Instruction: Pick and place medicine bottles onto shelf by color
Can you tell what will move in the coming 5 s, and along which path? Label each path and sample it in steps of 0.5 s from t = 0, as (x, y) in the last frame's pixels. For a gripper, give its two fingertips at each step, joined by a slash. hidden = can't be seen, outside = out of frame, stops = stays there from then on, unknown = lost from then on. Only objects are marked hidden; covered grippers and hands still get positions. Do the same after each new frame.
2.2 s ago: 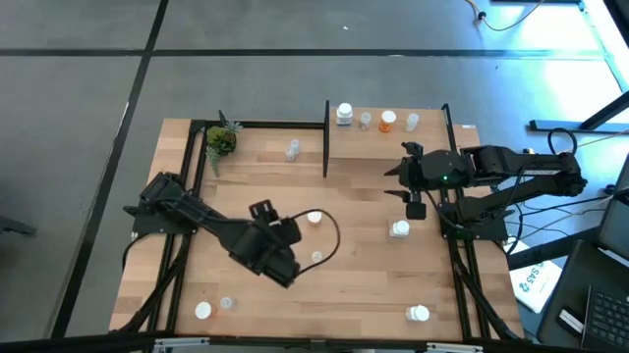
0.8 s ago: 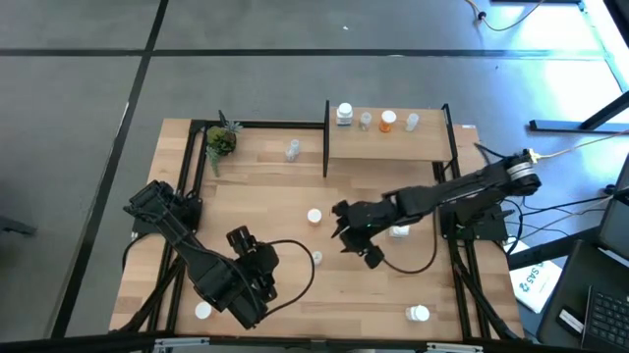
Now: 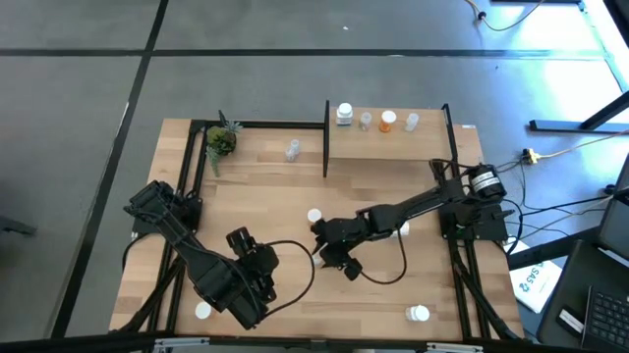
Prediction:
translucent white bottle: (316, 258) (316, 258) (316, 258) (316, 258) (317, 258) (318, 258) (324, 250) (350, 223) (377, 196) (403, 162) (414, 146)
robot's left gripper: (264, 247)/(273, 266) (264, 248)/(273, 267) (264, 249)/(273, 268) (264, 249)/(273, 268) (264, 249)/(273, 268) (264, 249)/(273, 268) (264, 249)/(273, 268) (276, 252)/(283, 272) (283, 248)/(290, 268) (296, 229)/(305, 249) (297, 227)/(305, 247)
robot's right gripper: (321, 268)/(312, 256) (319, 266)/(310, 254) (320, 264)/(311, 253) (320, 265)/(311, 254) (318, 263)/(312, 256) (317, 264)/(312, 255) (321, 261)/(315, 252) (341, 239)/(338, 228) (371, 205)/(373, 194) (395, 157)/(403, 150) (409, 144)/(418, 139)

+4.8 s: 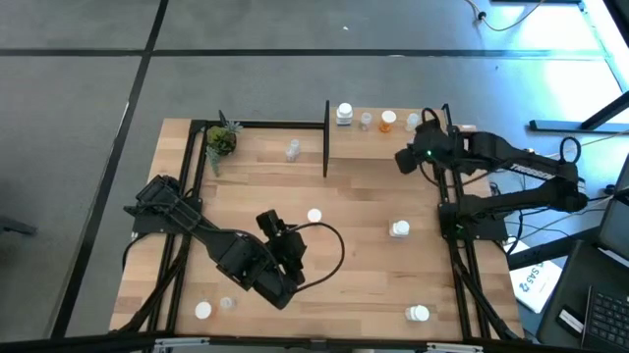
robot's left gripper: (297, 227)/(305, 246) (297, 227)/(305, 247) (297, 227)/(305, 246) (297, 227)/(305, 246) (297, 228)/(305, 248) (297, 228)/(305, 248) (297, 228)/(305, 248) (297, 228)/(305, 248) (296, 228)/(304, 248) (281, 223)/(291, 241) (274, 210)/(286, 226)
robot's right gripper: (408, 145)/(417, 141) (406, 139)/(416, 136) (405, 136)/(415, 133) (407, 135)/(417, 132) (405, 131)/(416, 127) (405, 132)/(415, 126) (404, 159)/(407, 156) (411, 151)/(411, 151) (411, 153)/(411, 153) (404, 162)/(405, 162) (399, 163)/(399, 163)

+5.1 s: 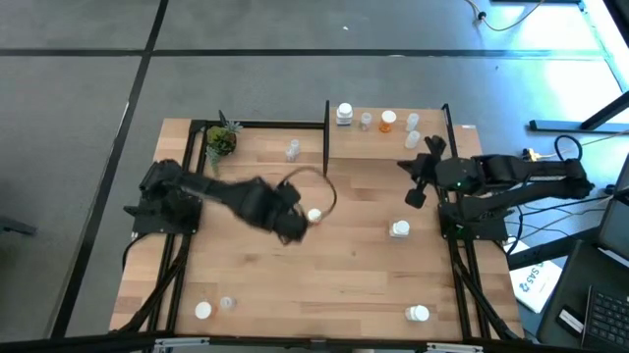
small clear vial: (290, 155) hidden (290, 155) (290, 155) (290, 155) (290, 155) (290, 155) (287, 156) (284, 157) (255, 169) (240, 176)
robot's left gripper: (274, 200)/(286, 215) (282, 155)/(293, 168) (283, 126)/(295, 136) (291, 125)/(301, 137) (292, 131)/(301, 143) (291, 131)/(299, 143) (290, 132)/(298, 143) (291, 135)/(299, 146) stops

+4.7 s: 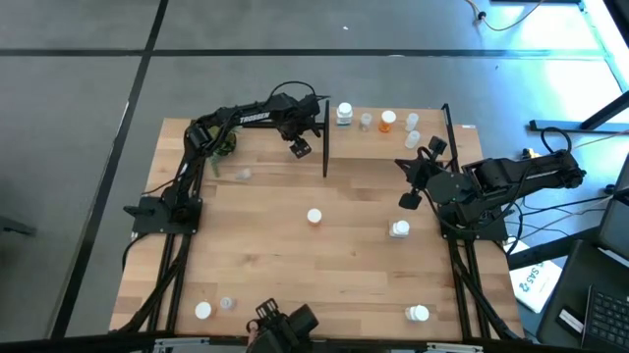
robot's left gripper: (290, 138)/(297, 149) (291, 140)/(296, 148) (290, 143)/(294, 149) (288, 142)/(292, 149) (285, 144)/(289, 151) (296, 190)/(298, 199) (300, 253)/(299, 263) (299, 266)/(298, 276) stops
robot's right gripper: (395, 161)/(396, 161) (395, 161)/(396, 161) (396, 162)/(396, 161) (395, 164)/(395, 164) (394, 166)/(394, 166) (390, 179)/(390, 179) (388, 188)/(388, 188) (388, 201)/(388, 201) stops

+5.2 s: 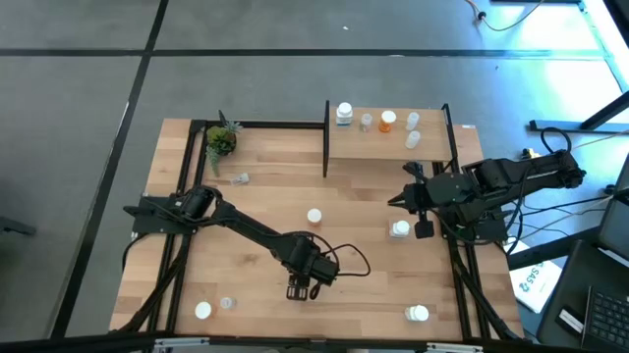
robot's left gripper: (304, 265)/(302, 277) (304, 265)/(303, 277) (308, 267)/(306, 279) (307, 259)/(306, 272) (292, 260)/(295, 274) (279, 276)/(283, 291) (272, 286)/(275, 301) (265, 295)/(267, 310) (261, 300)/(263, 316) stops
robot's right gripper: (389, 206)/(388, 204) (390, 214)/(388, 201) (390, 215)/(387, 200) (387, 218)/(383, 203) (368, 223)/(364, 207) (350, 251)/(345, 236) (329, 277)/(321, 264) (316, 288)/(307, 275) (310, 289)/(301, 277) (308, 286)/(299, 275) (301, 283)/(293, 271)

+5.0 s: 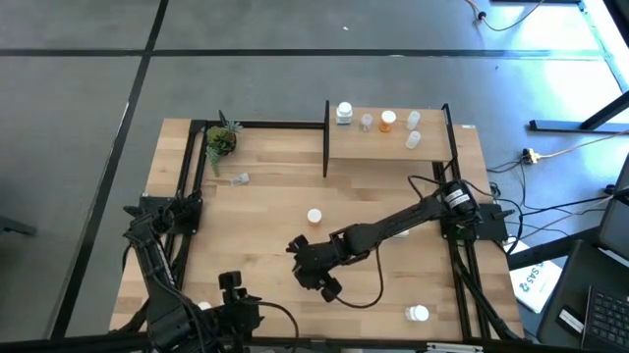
robot's left gripper: (261, 299)/(263, 315) (261, 299)/(263, 315) (261, 299)/(263, 315) (261, 299)/(263, 315) (261, 299)/(263, 315) (261, 299)/(263, 315) (261, 299)/(263, 315) (261, 300)/(263, 315) (258, 301)/(260, 317) (265, 291)/(268, 305) (287, 259)/(291, 272)
robot's right gripper: (301, 283)/(293, 271) (300, 280)/(291, 265) (306, 281)/(297, 267) (307, 282)/(298, 268) (308, 281)/(301, 269) (306, 280)/(301, 271) (309, 284)/(303, 275) (318, 284)/(312, 275) (328, 281)/(321, 271) (349, 256)/(345, 245) (373, 232)/(372, 219)

